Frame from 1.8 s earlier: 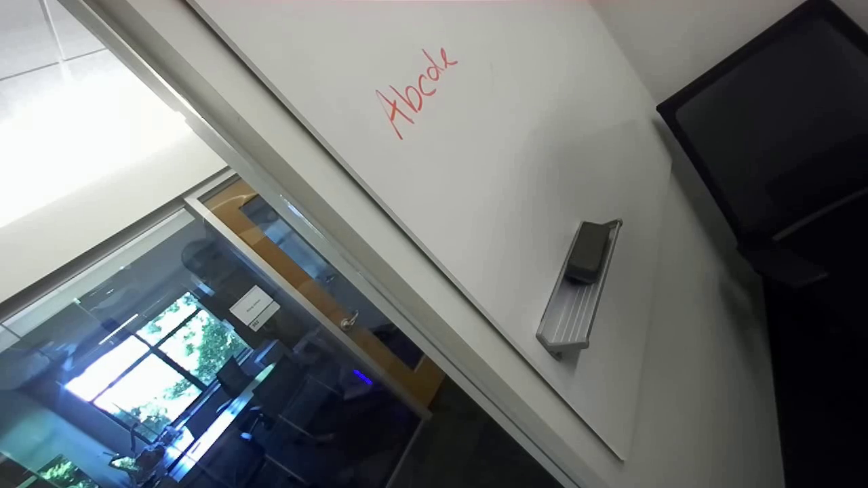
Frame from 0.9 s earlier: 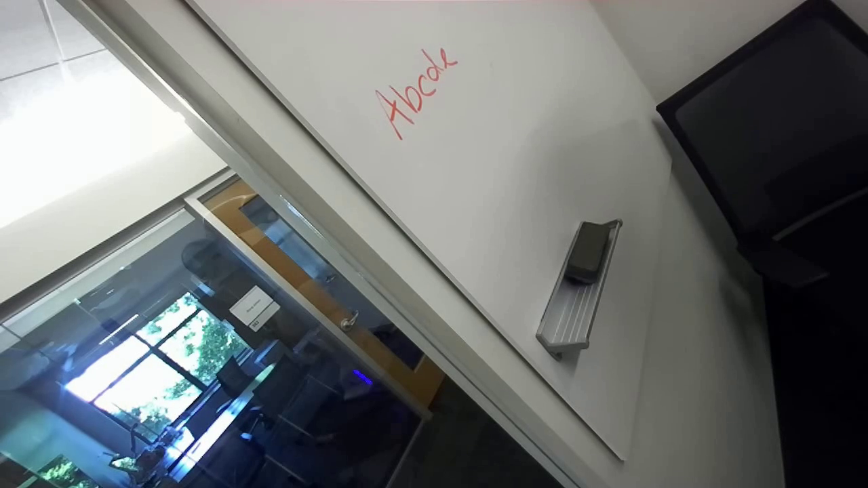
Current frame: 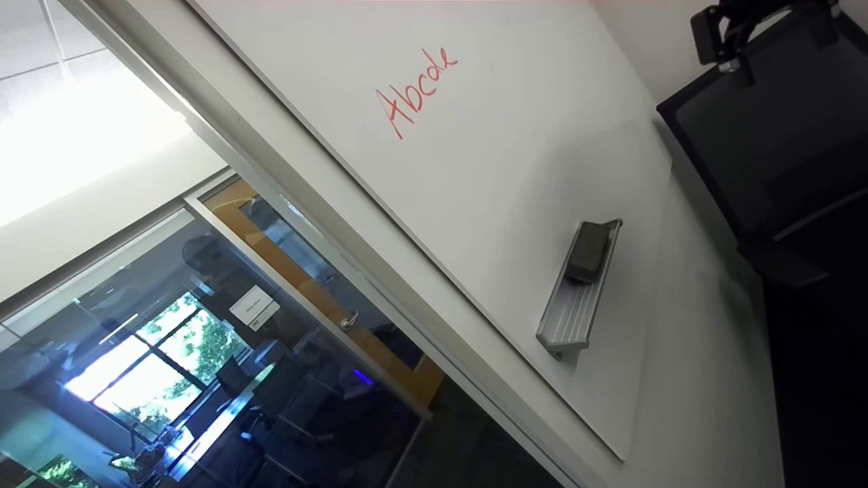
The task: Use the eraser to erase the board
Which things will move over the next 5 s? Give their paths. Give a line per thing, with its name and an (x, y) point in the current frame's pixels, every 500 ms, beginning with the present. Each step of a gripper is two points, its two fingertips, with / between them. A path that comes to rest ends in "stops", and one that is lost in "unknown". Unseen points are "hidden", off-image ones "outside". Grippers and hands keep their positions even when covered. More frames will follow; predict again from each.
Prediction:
gripper: (816, 50)/(745, 87) (807, 89)/(737, 122) (778, 116)/(706, 141) (714, 173)/(647, 181) (685, 203)/(621, 201) (687, 205)/(622, 203) (674, 224)/(610, 217) (643, 232)/(584, 220) (644, 234)/(585, 223) (631, 233)/(577, 222) (619, 241)/(568, 230)

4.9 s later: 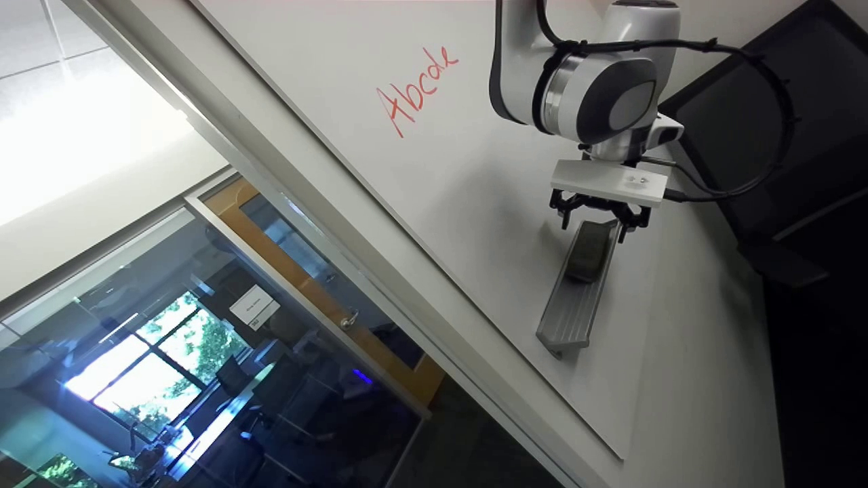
black whiteboard eraser: (587, 252) (587, 252) (587, 252) (587, 252) (587, 252) (586, 246) (575, 201) (557, 128) (527, 106) (497, 84) (467, 67)
gripper: (621, 239)/(569, 228) (615, 244)/(567, 234) (614, 248)/(570, 238) (611, 248)/(572, 240) (605, 251)/(577, 245) (605, 250)/(576, 245) (593, 208)/(565, 201) (575, 119)/(550, 107) (526, 76)/(504, 57) (490, 79)/(469, 57) (485, 77)/(464, 55)

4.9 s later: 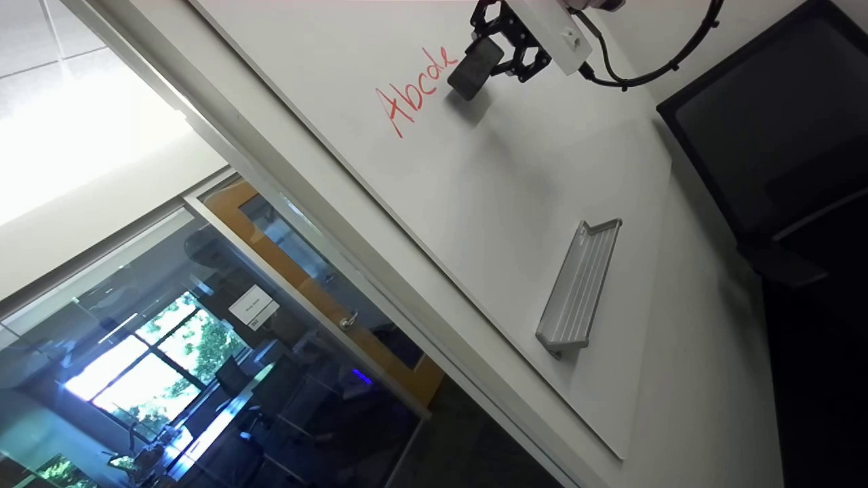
black whiteboard eraser: (475, 68) (447, 67) (443, 66) (435, 50) (429, 45) (425, 63) (421, 90) (418, 116) (417, 142) (410, 140) (396, 109)
gripper: (491, 78)/(470, 56) (460, 76)/(440, 53) (458, 74)/(438, 52) (449, 60)/(428, 37) (443, 52)/(421, 31) (440, 59)/(418, 37) (438, 82)/(415, 59) (436, 123)/(411, 101) (436, 157)/(408, 137) (432, 150)/(403, 132) (405, 115)/(374, 97)

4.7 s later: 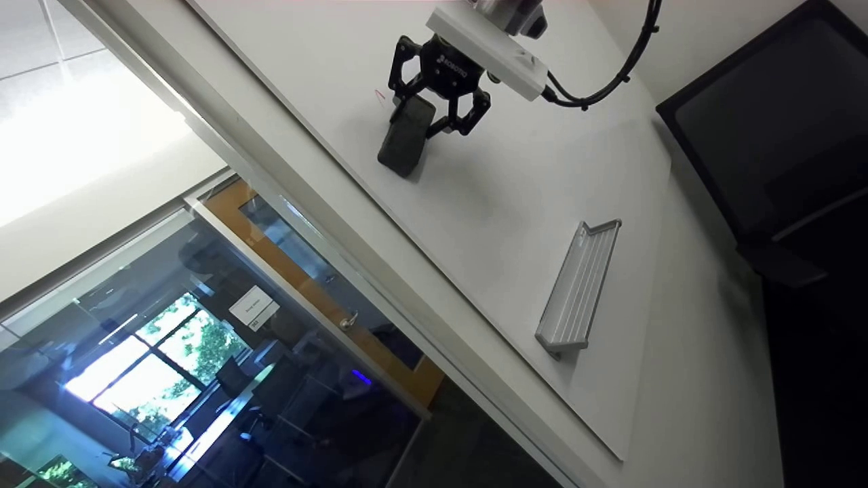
black whiteboard eraser: (407, 136) (390, 96) (374, 56) (394, 57) (420, 64) (456, 99) (495, 139) (533, 179) (562, 207) (569, 213) (575, 227)
gripper: (426, 141)/(396, 124) (391, 96)/(360, 76) (385, 62)/(355, 40) (418, 63)/(393, 41) (435, 75)/(412, 53) (470, 111)/(448, 91) (496, 154)/(471, 138) (551, 185)/(521, 174) (582, 212)/(552, 201) (589, 218)/(558, 207) (594, 230)/(563, 220)

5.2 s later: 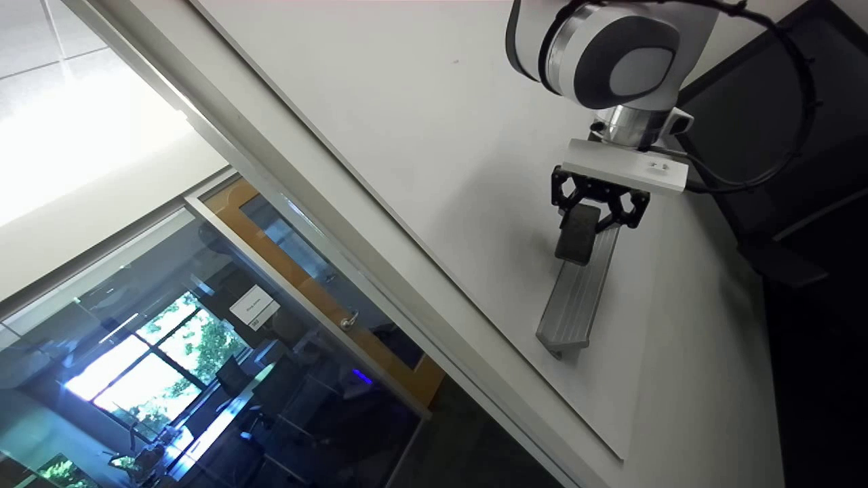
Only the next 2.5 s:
black whiteboard eraser: (578, 235) (586, 238) (587, 249) stops
gripper: (596, 236)/(566, 228) (604, 240)/(575, 233) (606, 250)/(578, 242) (602, 252)/(567, 242) (596, 243)/(546, 229) (631, 232)/(572, 226)

